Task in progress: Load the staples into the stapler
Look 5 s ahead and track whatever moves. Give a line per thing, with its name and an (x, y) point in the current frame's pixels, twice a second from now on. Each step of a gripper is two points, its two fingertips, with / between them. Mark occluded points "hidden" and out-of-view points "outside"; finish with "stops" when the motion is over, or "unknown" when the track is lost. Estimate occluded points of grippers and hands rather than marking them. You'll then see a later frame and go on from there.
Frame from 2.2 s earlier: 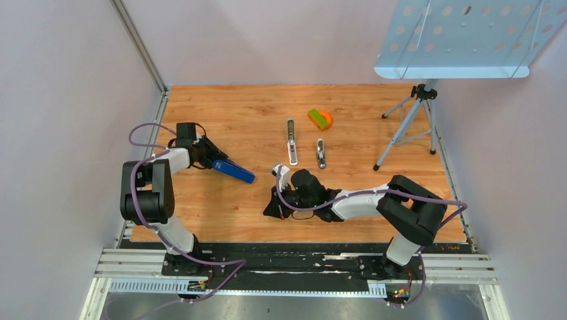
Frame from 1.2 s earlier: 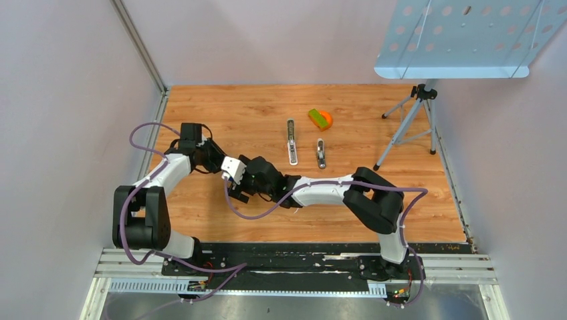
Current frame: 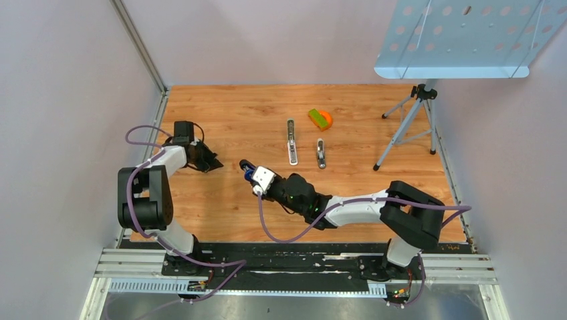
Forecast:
blue stapler: (251, 172) (259, 167) (273, 161) (275, 162) (274, 164) (270, 169) (263, 173) (253, 172) (253, 160) (263, 163) (260, 171)
robot's left gripper: (222, 165)/(222, 165) (224, 150)/(229, 144) (241, 154)/(253, 145) (257, 164)/(262, 158) (256, 158)/(260, 154) (252, 153)/(256, 149) (254, 157)/(258, 152) (255, 168)/(260, 160) (253, 170)/(259, 159) (234, 143)/(246, 134) (244, 143)/(257, 142)
robot's right gripper: (251, 181)/(255, 173) (259, 172)/(263, 163) (267, 167)/(269, 158) (266, 168)/(268, 159) (266, 173)/(267, 165) (260, 181)/(262, 172) (255, 186)/(257, 177) (238, 179)/(241, 168) (234, 162)/(239, 152) (244, 178)/(246, 169) (239, 194)/(238, 188)

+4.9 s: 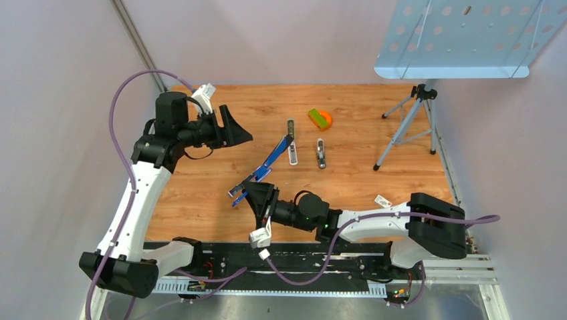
blue stapler: (261, 171) (259, 172) (259, 171) (259, 169) (261, 165) (255, 154) (238, 145) (248, 148) stops
robot's left gripper: (238, 139)/(252, 136) (249, 155)/(261, 155) (254, 168)/(264, 169) (263, 172)/(263, 172) (264, 164)/(266, 164) (252, 143)/(254, 142) (237, 138)/(240, 137) (246, 145)/(249, 145) (251, 146)/(254, 146) (242, 143)/(262, 139) (230, 143)/(255, 141)
robot's right gripper: (241, 191)/(240, 184) (236, 193)/(235, 189) (235, 193)/(235, 189) (235, 192)/(234, 188) (237, 192)/(238, 184) (249, 201)/(256, 183) (267, 189)/(290, 169) (295, 191)/(321, 179) (315, 186)/(342, 181) (327, 188)/(354, 186) (358, 178)/(384, 186)

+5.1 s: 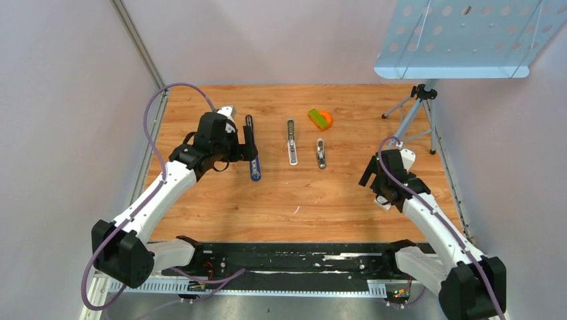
white staple box sleeve: (383, 202) (383, 202) (383, 202) (383, 202) (381, 203) (355, 204) (325, 206) (316, 206) stops
robot's left gripper: (232, 152)/(256, 151) (233, 164)/(257, 167) (232, 164)/(256, 166) (232, 164)/(255, 165) (232, 164)/(255, 165) (233, 163)/(254, 164) (238, 159)/(256, 162) (249, 156)/(264, 164) (275, 163)/(289, 175) (290, 184)/(302, 196) (301, 195)/(312, 208)
robot's right gripper: (367, 180)/(391, 192) (379, 189)/(401, 205) (377, 194)/(398, 209) (374, 197)/(394, 208) (375, 197)/(390, 205) (356, 194)/(370, 197) (317, 201)/(331, 197) (304, 208)/(321, 199) (319, 195)/(329, 192) (323, 196)/(327, 196) (321, 196)/(324, 197)

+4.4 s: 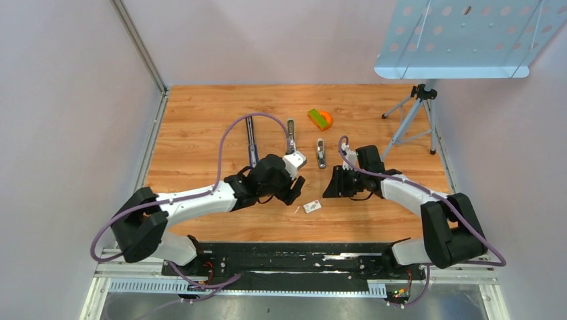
robot's left gripper: (288, 181)/(300, 193) (299, 194)/(311, 207) (303, 198)/(313, 211) (306, 201)/(315, 213) stops
robot's right gripper: (323, 195)/(328, 195) (321, 196)/(324, 197) (320, 198)/(324, 199) (319, 200)/(322, 200) (318, 201)/(320, 201) (316, 204)/(318, 204) (315, 203)/(317, 204) (316, 204)/(318, 205) (315, 202)/(318, 202) (314, 201)/(316, 201) (311, 202)/(313, 203)

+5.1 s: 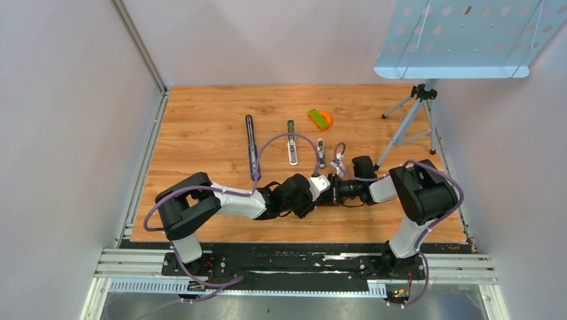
white staple box sleeve: hidden hidden (309, 208) (309, 208) (310, 207) (314, 205) (340, 191) (354, 195) (360, 197) hidden hidden
robot's left gripper: (309, 202)/(314, 209) (304, 202)/(312, 212) (292, 204)/(301, 217) (294, 205)/(302, 216) (296, 208)/(301, 214) (296, 208)/(300, 213) (295, 207)/(299, 213) (289, 200)/(298, 211) (279, 184)/(287, 187) (286, 200)/(289, 201) (288, 204)/(290, 205)
robot's right gripper: (311, 203)/(312, 203) (312, 203)/(312, 203) (311, 203)/(311, 203) (312, 203)/(312, 203) (312, 203)/(312, 203) (318, 200)/(318, 200) (346, 188)/(346, 188) (363, 194)/(366, 197) (361, 188)/(368, 192) (321, 200)/(328, 200) (301, 202)/(308, 201)

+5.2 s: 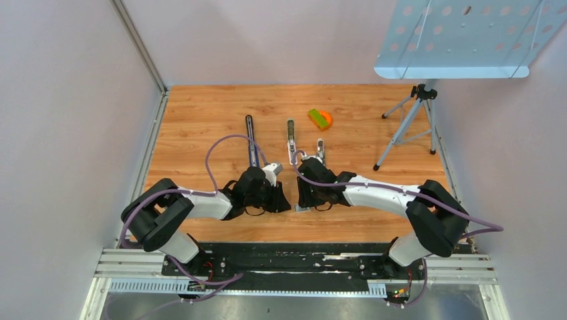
silver staple strip: (302, 208) hidden hidden hidden hidden hidden hidden hidden (317, 194) stops
robot's left gripper: (289, 206)/(291, 207) (291, 206)/(293, 207) (291, 206)/(293, 207) (290, 207)/(293, 208) (290, 208)/(292, 208) (290, 207)/(292, 208) (288, 202)/(291, 203) (282, 200)/(287, 201) (290, 185)/(294, 186) (307, 190)/(311, 191) (307, 193)/(311, 193)
robot's right gripper: (299, 203)/(307, 202) (298, 204)/(304, 203) (298, 204)/(303, 203) (298, 206)/(303, 204) (298, 206)/(302, 205) (299, 206)/(302, 205) (301, 200)/(304, 199) (317, 190)/(320, 189) (325, 185)/(332, 184) (333, 188)/(340, 188) (328, 187)/(335, 187)

